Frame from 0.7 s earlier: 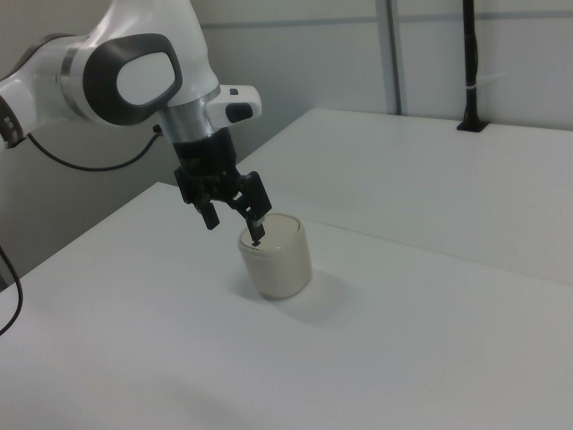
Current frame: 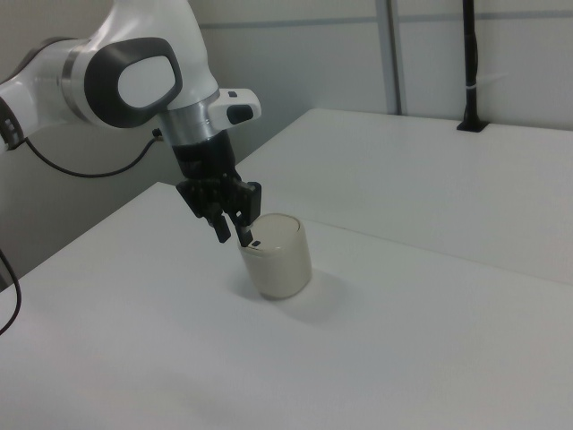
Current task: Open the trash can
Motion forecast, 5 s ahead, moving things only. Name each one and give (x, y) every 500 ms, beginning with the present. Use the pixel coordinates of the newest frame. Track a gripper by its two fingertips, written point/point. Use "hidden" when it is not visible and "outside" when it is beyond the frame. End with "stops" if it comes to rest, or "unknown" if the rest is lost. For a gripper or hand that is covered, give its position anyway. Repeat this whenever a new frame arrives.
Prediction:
cream trash can lid: (270, 231) (270, 231) (270, 231) (270, 231) (270, 231) (272, 225) (274, 214) (276, 203) stops
gripper: (248, 242)/(228, 239) (238, 241)/(238, 241) (249, 241)/(248, 241) (260, 231)/(260, 231) (261, 224)/(261, 224) (260, 234)/(260, 234) (261, 234)/(261, 234) (246, 204)/(246, 204) (223, 200)/(223, 200) (209, 223)/(208, 223) (227, 231)/(200, 228)

